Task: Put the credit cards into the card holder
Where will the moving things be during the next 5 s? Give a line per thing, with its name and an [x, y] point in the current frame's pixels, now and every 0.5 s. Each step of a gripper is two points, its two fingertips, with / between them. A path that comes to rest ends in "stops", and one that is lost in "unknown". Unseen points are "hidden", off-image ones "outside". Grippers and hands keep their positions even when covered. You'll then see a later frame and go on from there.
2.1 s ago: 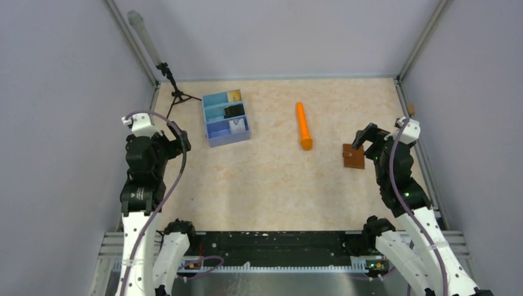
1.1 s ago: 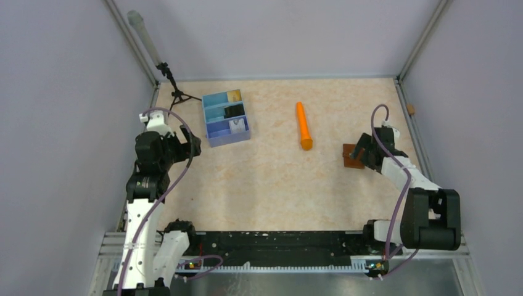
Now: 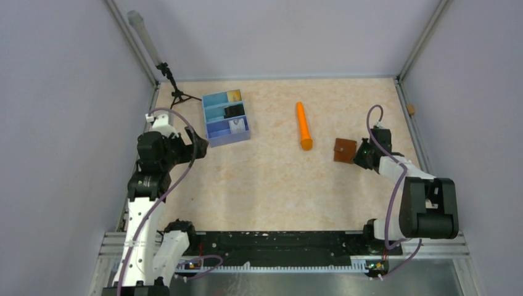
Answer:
brown leather card holder: [345, 150] [320, 146] [272, 169] [263, 187] [263, 182] [262, 170] [262, 163] [268, 172] [272, 188] [270, 185] [267, 180]
robot's left gripper: [184, 147]/[207, 142] [242, 160]/[257, 164] [251, 155]/[263, 165] [257, 172]/[263, 180] [259, 176]/[259, 177] [252, 156]/[253, 156] [255, 157]/[255, 157] [244, 146]/[260, 155] [259, 171]/[266, 184] [266, 177]/[269, 185] [266, 173]/[266, 174]
robot's right gripper: [353, 161]/[354, 161] [331, 153]/[331, 153] [286, 173]/[286, 172] [279, 183]/[279, 183] [277, 176]/[285, 163] [274, 175]/[280, 165] [271, 165]/[272, 163] [277, 172]/[278, 172] [282, 187]/[282, 186] [281, 186]/[281, 186] [280, 174]/[286, 164]

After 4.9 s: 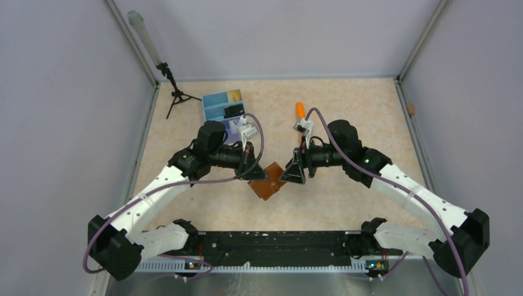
brown leather card holder: [267, 181] [262, 173] [264, 177] [262, 177] [260, 175] [256, 168] [260, 169] [261, 170] [265, 183] [268, 191] [269, 191]
robot's left gripper: [268, 176]/[268, 176] [262, 169]/[262, 170] [265, 173]/[265, 173] [263, 173]/[264, 173] [260, 171]/[260, 171] [253, 164]/[253, 164] [258, 167]/[258, 167] [259, 167]/[259, 167] [242, 181]/[260, 178] [248, 184]/[267, 183] [247, 183]/[264, 181]
robot's right gripper: [279, 177]/[285, 167] [275, 176]/[278, 169] [271, 185]/[273, 179] [269, 186]/[269, 185] [265, 193]/[265, 193] [269, 177]/[278, 165] [266, 177]/[278, 175] [274, 173]/[275, 173] [279, 186]/[279, 186] [272, 184]/[272, 184] [282, 181]/[282, 181]

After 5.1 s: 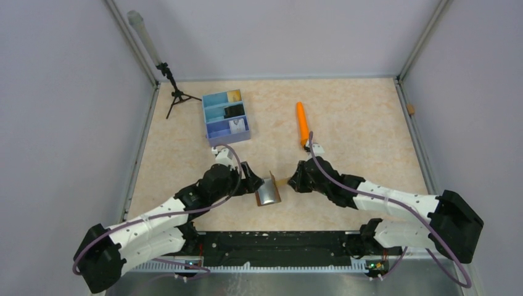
brown leather card holder: [269, 191] [282, 188] [284, 188] [279, 187] [278, 187] [278, 188] [277, 188] [278, 188] [282, 188] [288, 187] [293, 186]
robot's left gripper: [246, 183]/[263, 181] [248, 186]/[262, 183] [256, 185]/[270, 184] [263, 185]/[276, 184] [265, 184]/[278, 183] [268, 181]/[280, 179] [265, 187]/[276, 185] [267, 188]/[274, 187] [261, 184]/[274, 182] [271, 179]/[285, 177] [275, 185]/[288, 183]
robot's right gripper: [289, 182]/[289, 182] [303, 188]/[303, 188] [296, 184]/[296, 184] [288, 183]/[288, 183] [287, 183]/[287, 183] [286, 184]/[286, 184] [285, 183]/[285, 183] [284, 182]/[284, 182] [302, 183]/[302, 183] [313, 183]/[313, 183] [321, 185]/[321, 185]

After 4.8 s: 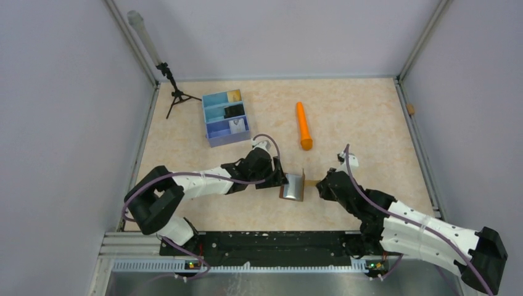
brown leather card holder: [293, 186] [294, 186] [295, 188] [290, 188] [285, 188] [281, 188] stops
robot's left gripper: [273, 184]/[287, 181] [280, 187]/[288, 185] [283, 190]/[288, 188] [285, 187]/[285, 187] [273, 185]/[273, 185] [270, 187]/[270, 187] [271, 187]/[271, 187] [274, 187]/[275, 187] [272, 187]/[272, 187] stops
robot's right gripper: [318, 184]/[318, 184] [321, 188]/[322, 188] [322, 191]/[322, 191] [322, 192]/[322, 192] [310, 180]/[324, 181] [280, 186]/[291, 185] [280, 195]/[290, 195] [282, 196]/[289, 196] [285, 195]/[293, 196] [291, 185]/[299, 185] [273, 189]/[278, 188]

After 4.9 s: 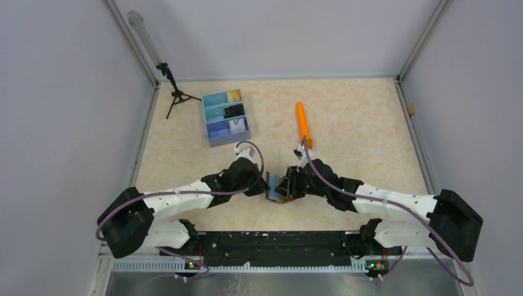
robot's right gripper: [275, 190]/[279, 189] [269, 188]/[272, 188] [285, 189]/[289, 188] [286, 185]/[293, 185] [270, 183]/[274, 183] [266, 182]/[269, 182] [275, 182]/[279, 182] [290, 185]/[294, 186] [291, 179]/[298, 179] [277, 184]/[282, 184] [272, 188]/[276, 188]

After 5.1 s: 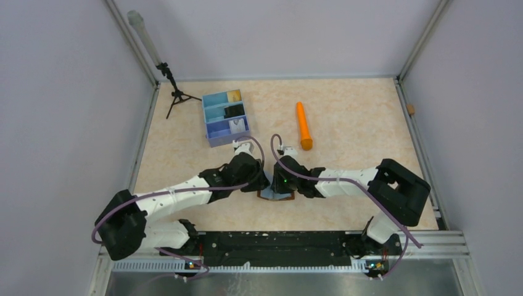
brown leather card holder: [276, 186] [274, 186] [281, 186] [286, 187] [288, 187] stops
robot's left gripper: [258, 184]/[268, 183] [232, 168]/[249, 164] [221, 165]/[238, 160] [221, 158]/[240, 153] [221, 141]/[241, 136] [220, 124]/[237, 119] [223, 118]/[235, 111] [220, 125]/[234, 121] [226, 126]/[238, 123] [224, 127]/[234, 124] [226, 128]/[234, 126]
robot's right gripper: [272, 187]/[275, 187] [272, 186]/[277, 186] [272, 187]/[285, 185] [275, 183]/[291, 180] [278, 183]/[294, 181] [277, 184]/[293, 182] [275, 186]/[291, 183] [279, 182]/[295, 180] [281, 186]/[296, 184] [277, 186]/[292, 184] [277, 186]/[291, 184]

